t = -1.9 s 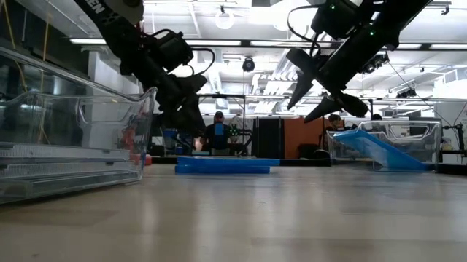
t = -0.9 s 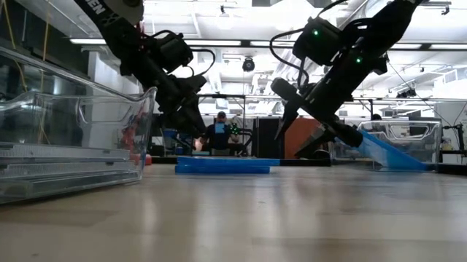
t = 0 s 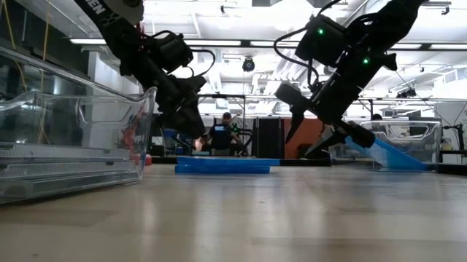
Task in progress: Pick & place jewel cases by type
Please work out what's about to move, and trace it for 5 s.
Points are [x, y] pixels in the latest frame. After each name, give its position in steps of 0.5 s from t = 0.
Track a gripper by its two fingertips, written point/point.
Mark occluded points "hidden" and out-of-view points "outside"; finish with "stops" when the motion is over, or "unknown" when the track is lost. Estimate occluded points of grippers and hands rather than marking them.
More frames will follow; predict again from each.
robot's left gripper: [199, 139]/[205, 133] [195, 142]/[202, 136] [195, 142]/[201, 136] [195, 142]/[201, 137] [195, 142]/[201, 136] [195, 142]/[201, 136] [195, 161]/[201, 155] [195, 161]/[201, 155] [197, 164]/[203, 158] [198, 168]/[203, 162] [198, 168]/[203, 162]
robot's right gripper: [286, 142]/[304, 154] [286, 148]/[306, 159] [274, 156]/[292, 169] [270, 153]/[286, 167] [259, 155]/[275, 170] [258, 154]/[272, 170] [259, 155]/[273, 170] [258, 153]/[271, 168] [262, 159]/[276, 173] [268, 166]/[276, 174] [271, 170]/[273, 172]

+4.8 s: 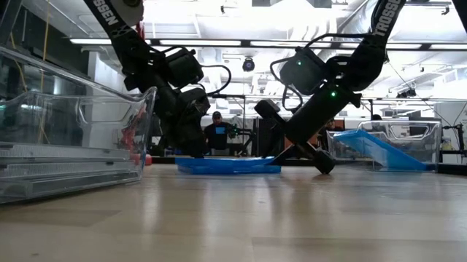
translucent blue jewel case: [225, 162] [221, 162] [217, 162] [225, 162] [225, 162] [228, 162] [231, 162] [233, 162] [235, 162] [240, 162] [248, 159]
robot's left gripper: [198, 168]/[203, 162] [201, 158]/[206, 151] [210, 121]/[214, 116] [185, 137]/[190, 134] [189, 143]/[193, 139] [193, 163]/[197, 158] [198, 162]/[202, 157] [199, 162]/[203, 156] [203, 160]/[207, 154] [204, 161]/[209, 155] [205, 174]/[209, 167]
robot's right gripper: [271, 169]/[274, 172] [270, 171]/[270, 171] [269, 169]/[269, 170] [266, 150]/[266, 150] [272, 144]/[272, 144] [272, 144]/[279, 149] [265, 153]/[280, 165] [257, 156]/[271, 169] [256, 155]/[268, 167] [257, 156]/[265, 164] [257, 156]/[261, 160]

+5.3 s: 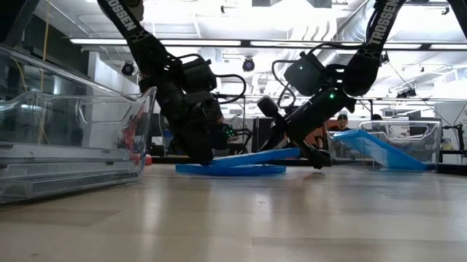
translucent blue jewel case: [252, 158] [249, 151] [244, 153] [241, 151] [238, 143] [242, 111] [252, 66] [267, 30] [271, 3] hidden hidden
robot's left gripper: [206, 173]/[210, 166] [206, 160]/[210, 153] [202, 151]/[206, 145] [201, 145]/[205, 139] [191, 150]/[195, 146] [183, 154]/[187, 151] stops
robot's right gripper: [257, 156]/[258, 157] [254, 150]/[255, 151] [254, 149]/[254, 150] [251, 149]/[252, 149] [247, 137]/[247, 138] [248, 100]/[248, 101] [263, 45]/[263, 46] [286, 3]/[286, 3] outside outside outside

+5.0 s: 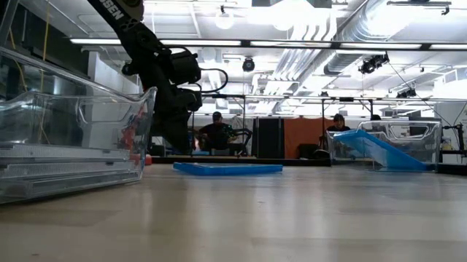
translucent blue jewel case: hidden hidden hidden hidden hidden [302, 0] [314, 34] [332, 72] [349, 97] [359, 118] [364, 130]
robot's right gripper: outside outside outside outside outside outside outside [320, 40]/[320, 40] [329, 62]/[329, 62] [331, 92]/[331, 92] [329, 112]/[330, 111]

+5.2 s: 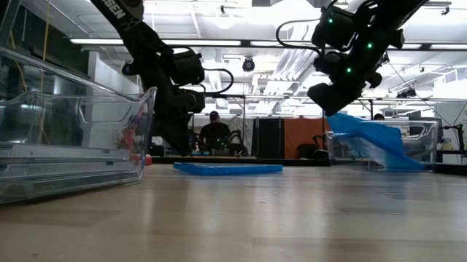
translucent blue jewel case: [365, 132] [363, 133] [355, 130] [362, 130] [365, 132] [368, 134] [371, 137] stops
robot's right gripper: [328, 113]/[329, 112] [324, 118]/[325, 117] [316, 117]/[317, 117] [323, 121]/[324, 121] [322, 122]/[323, 122] [315, 104]/[315, 104] [309, 81]/[310, 81] [304, 73]/[307, 75] [321, 84]/[322, 84] [334, 111]/[334, 111] [321, 108]/[321, 108]

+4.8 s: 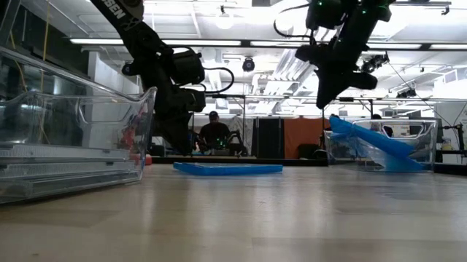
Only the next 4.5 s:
translucent blue jewel case: [371, 137] [371, 137] [372, 137] [377, 140] [377, 140] [380, 141] [387, 144] stops
robot's right gripper: [320, 108]/[320, 108] [320, 109]/[320, 109] [321, 126]/[321, 126] [332, 125]/[332, 125] [331, 107]/[331, 107] [328, 118]/[328, 118] [345, 126]/[345, 126] [329, 120]/[329, 120] [290, 89]/[290, 89] [285, 80]/[285, 80]

